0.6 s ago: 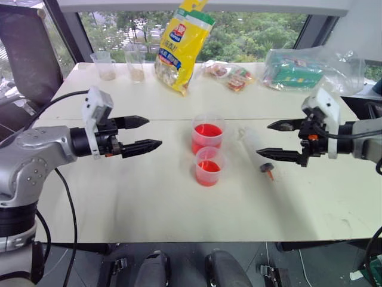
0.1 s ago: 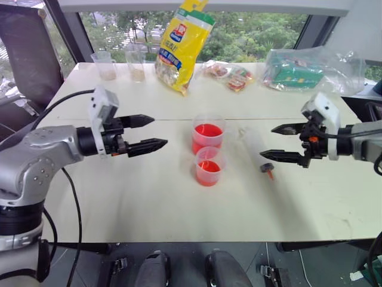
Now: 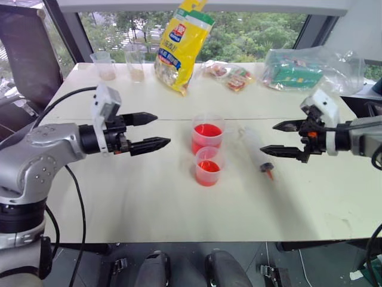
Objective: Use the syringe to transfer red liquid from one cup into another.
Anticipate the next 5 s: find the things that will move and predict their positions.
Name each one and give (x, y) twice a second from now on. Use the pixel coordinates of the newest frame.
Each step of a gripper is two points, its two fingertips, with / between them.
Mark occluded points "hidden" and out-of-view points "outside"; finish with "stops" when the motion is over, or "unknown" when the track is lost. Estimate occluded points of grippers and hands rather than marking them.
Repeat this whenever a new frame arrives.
clear plastic syringe: (257, 152) (257, 150) (258, 147) (261, 134) (232, 116) (209, 104) (205, 112) (204, 112) (205, 111) (205, 109) (205, 106)
left gripper: (171, 140)/(158, 117) (172, 139)/(159, 116) (173, 139)/(159, 115) (173, 134)/(158, 110) (183, 111)/(168, 88) (195, 95)/(181, 73) (211, 102)/(199, 83) (214, 96)/(207, 88) (212, 88)/(208, 85) (214, 84)/(209, 81) (215, 81)/(209, 74)
right gripper: (259, 149)/(272, 127) (253, 147)/(265, 129) (247, 145)/(259, 131) (245, 132)/(257, 121) (219, 113)/(233, 104) (197, 100)/(213, 93) (194, 109)/(208, 100) (192, 109)/(207, 102) (193, 108)/(209, 101) stops

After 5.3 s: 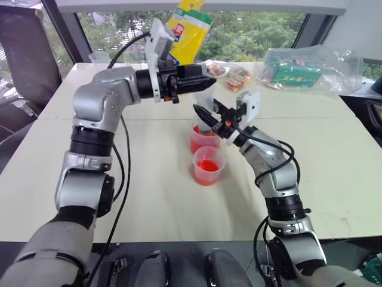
clear plastic syringe: (205, 102) (207, 91) (206, 108) (206, 123) (206, 123) (206, 124) (205, 125) (205, 127) (206, 124) (231, 92) (262, 138)
left gripper: (217, 80)/(208, 69) (194, 93)/(181, 74) (195, 92)/(183, 71) (200, 91)/(187, 71) (208, 92)/(199, 77) (212, 94)/(206, 84) (211, 96)/(206, 88) (211, 99)/(206, 90) (198, 106)/(187, 86) (177, 115)/(167, 94) (180, 133)/(168, 111)
right gripper: (193, 105)/(208, 97) (195, 91)/(211, 83) (194, 109)/(209, 99) (193, 124)/(208, 113) (193, 123)/(208, 113) (193, 126)/(209, 115) (192, 125)/(207, 113) (191, 125)/(207, 113) (192, 120)/(208, 109) (218, 85)/(235, 78) (248, 133)/(260, 123)

